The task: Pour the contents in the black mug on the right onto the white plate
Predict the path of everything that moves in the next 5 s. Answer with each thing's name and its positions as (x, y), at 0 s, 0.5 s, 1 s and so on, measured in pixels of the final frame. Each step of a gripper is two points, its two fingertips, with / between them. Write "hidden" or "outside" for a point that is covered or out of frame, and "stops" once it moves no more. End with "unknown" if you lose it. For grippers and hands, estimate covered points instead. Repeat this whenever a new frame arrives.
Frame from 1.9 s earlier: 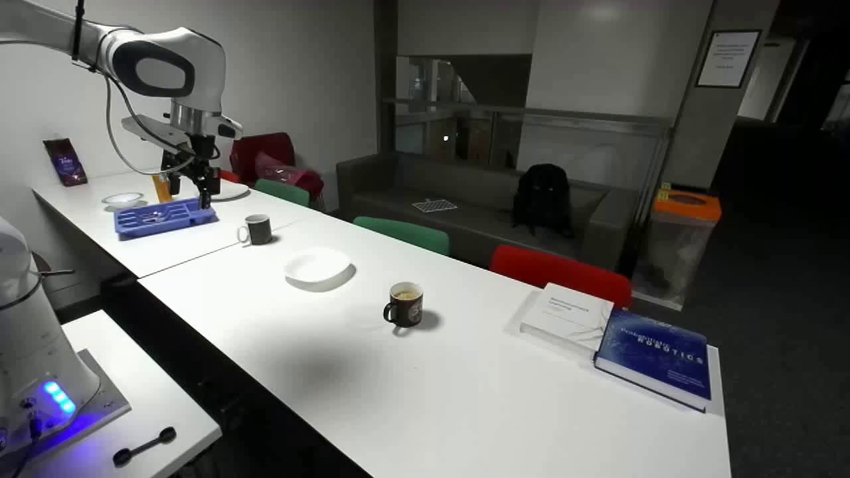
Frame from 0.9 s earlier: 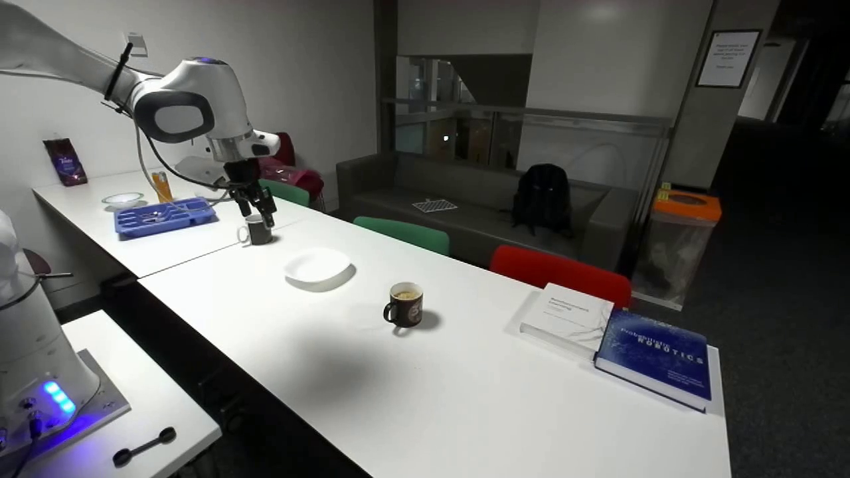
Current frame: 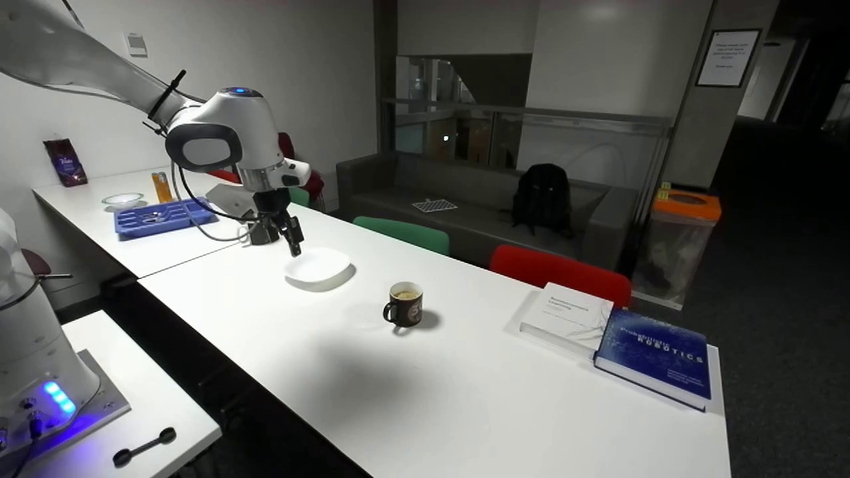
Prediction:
gripper: (297, 256)/(277, 242) (327, 254)/(307, 243) (357, 271)/(333, 264) (359, 273)/(333, 265) (365, 273)/(340, 266) (378, 284)/(354, 276) (398, 297)/(369, 291) (405, 299)/(376, 291) (405, 296)/(378, 288) (404, 304)/(377, 295) (403, 306)/(377, 297)

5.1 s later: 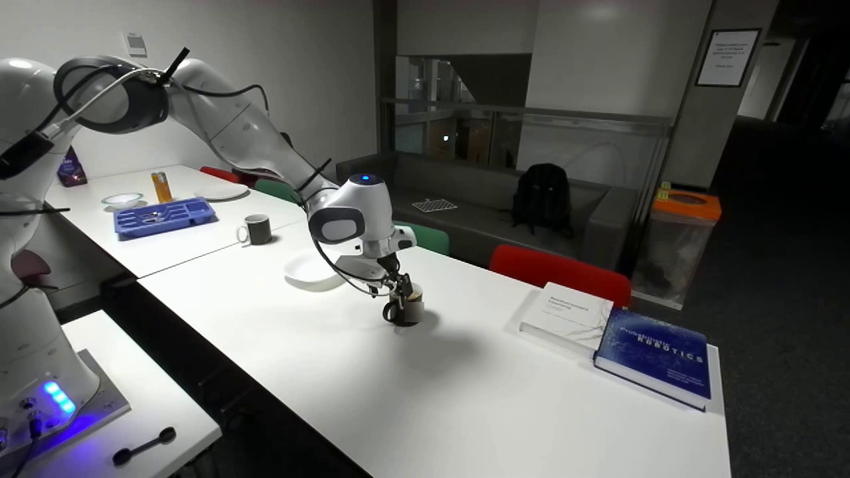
black printed mug: (405, 304) (405, 304) (402, 303) (401, 293) (402, 282) (402, 272) (388, 251) (373, 237) (367, 233) stops
tan grains: (406, 296) (406, 296) (404, 295) (404, 285) (404, 274) (404, 264) hidden hidden hidden hidden hidden
gripper: (403, 307)/(377, 298) (401, 309)/(378, 300) (394, 309)/(386, 306) (392, 308)/(386, 306) (396, 305)/(390, 303) (396, 276)/(390, 275) (382, 250)/(377, 251) (368, 237)/(362, 239) (360, 232)/(354, 233) stops

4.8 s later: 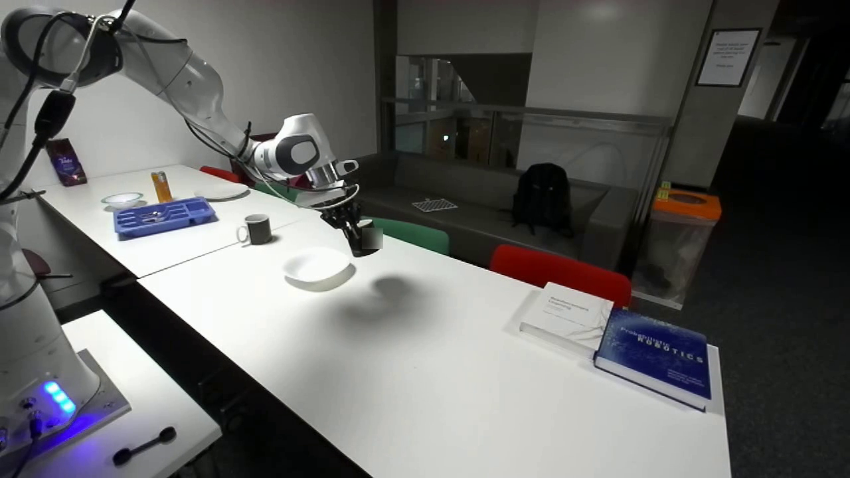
black printed mug: (365, 238) (361, 233) (357, 231) (360, 232) (360, 230) (359, 228) (352, 227) (339, 233) (338, 235) (336, 235) (335, 242)
gripper: (358, 238)/(352, 239) (356, 230)/(350, 232) (354, 227)/(349, 231) (356, 225)/(352, 230) (355, 221)/(352, 226) (355, 218)/(352, 223) (348, 216)/(346, 222) (337, 224)/(334, 229) (334, 227)/(331, 232) (334, 228)/(331, 233) (332, 236)/(329, 241)

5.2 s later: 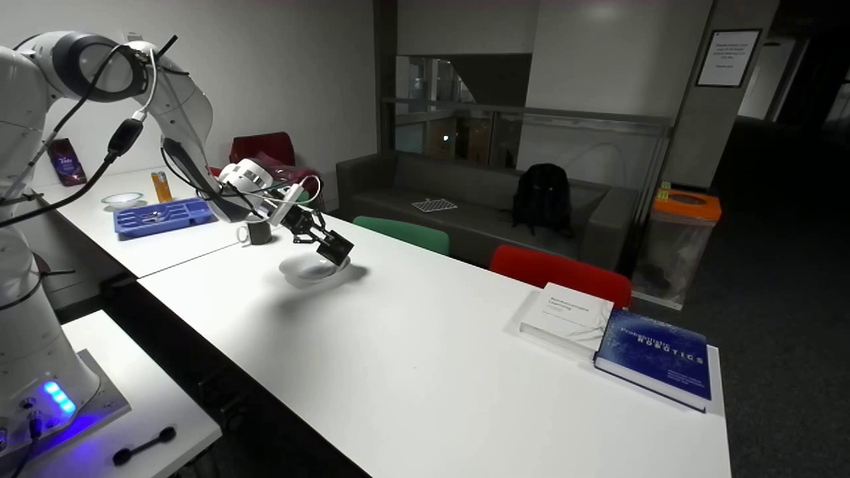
black printed mug: (335, 247) (338, 246) (339, 243) (336, 238) (333, 232) (333, 233) (333, 233) (334, 230) stops
gripper: (332, 239)/(329, 244) (334, 240)/(331, 245) (335, 234)/(332, 240) (332, 227)/(330, 232) (325, 218)/(323, 223) (323, 218)/(320, 223) (324, 218)/(322, 223) (325, 216)/(323, 220) (324, 213)/(322, 217) stops

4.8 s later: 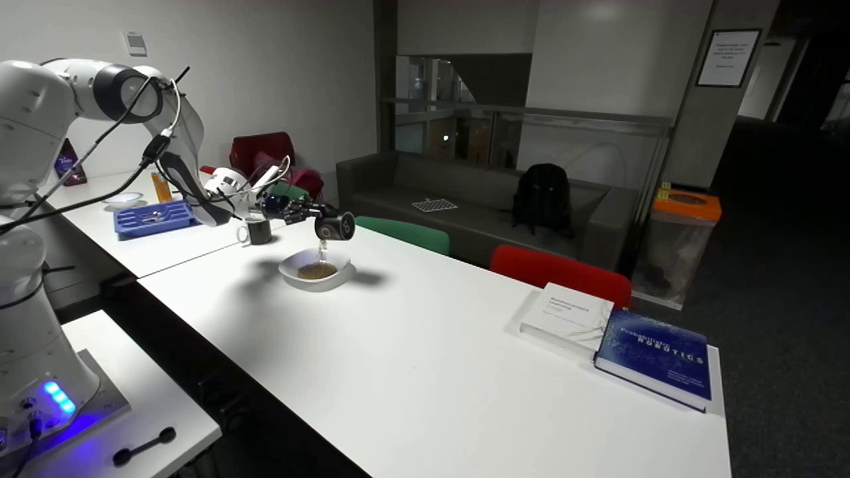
black printed mug: (335, 226) (335, 222) (336, 219) (336, 215) (336, 212) (335, 209) (335, 207) (335, 204) (337, 202) stops
gripper: (324, 209)/(322, 213) (324, 205)/(321, 209) (325, 202)/(322, 206) (324, 199)/(321, 203) (323, 196)/(320, 199) (321, 192)/(318, 196) (322, 189)/(318, 193) (322, 187)/(318, 190) (323, 186)/(320, 189) stops

